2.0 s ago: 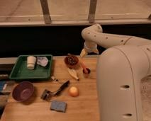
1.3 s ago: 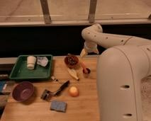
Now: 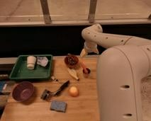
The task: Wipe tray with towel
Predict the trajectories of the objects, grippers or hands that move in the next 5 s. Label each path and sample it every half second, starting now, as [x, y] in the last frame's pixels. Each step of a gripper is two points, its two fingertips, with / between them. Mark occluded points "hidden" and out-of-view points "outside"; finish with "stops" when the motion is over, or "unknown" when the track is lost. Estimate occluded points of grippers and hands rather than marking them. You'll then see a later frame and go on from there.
robot's right gripper: [82, 58]/[95, 54] [76, 59]/[89, 53] [59, 59]/[71, 52] [54, 61]/[66, 52] [51, 63]/[62, 53] [36, 66]/[44, 55] [35, 67]/[43, 56] [36, 70]/[44, 59] [37, 70]/[44, 61] [37, 69]/[44, 60] [39, 68]/[44, 63]

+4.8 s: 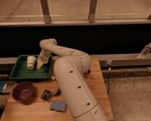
small white towel: [42, 61] [40, 62] [39, 60] [39, 63] [40, 67] [39, 65] [37, 65] [34, 66] [37, 66] [36, 66] [34, 66]
white paper cup: [31, 62] [29, 63] stops
dark rectangular block: hidden [40, 65] [40, 65] [40, 65] [40, 65] [40, 65] [39, 65] hidden [37, 65] hidden hidden
robot's right gripper: [38, 69]/[45, 61] [41, 67]/[43, 64] [41, 64]/[41, 63] [43, 67]/[43, 67] [43, 72]/[44, 72] [41, 69]/[42, 68] [39, 70]/[39, 69] [35, 71]/[35, 70] [37, 71]/[38, 70] [41, 71]/[41, 71] [36, 70]/[37, 69]

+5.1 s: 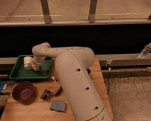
small white towel: [34, 65] [39, 67] [42, 67] [38, 64] [34, 66] [38, 67] [41, 66] [44, 61] [35, 61] [35, 65] [38, 63]
robot's right gripper: [34, 70]/[35, 69] [37, 73]/[38, 72] [45, 71]/[46, 70] [40, 67]/[41, 66] [36, 71]/[37, 71] [39, 76]/[40, 75] [45, 69]/[45, 69] [47, 65]/[47, 64] [37, 64]/[38, 63] [36, 69]/[37, 69] [43, 66]/[43, 65]

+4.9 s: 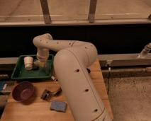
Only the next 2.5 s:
small white towel: [38, 63] [38, 60] [34, 63] [33, 66] [39, 63] [37, 61]
robot's right gripper: [42, 67]/[42, 66] [40, 64]/[41, 63] [34, 67]/[34, 66] [37, 70]/[37, 70] [43, 67]/[44, 66] [39, 65]/[39, 64]

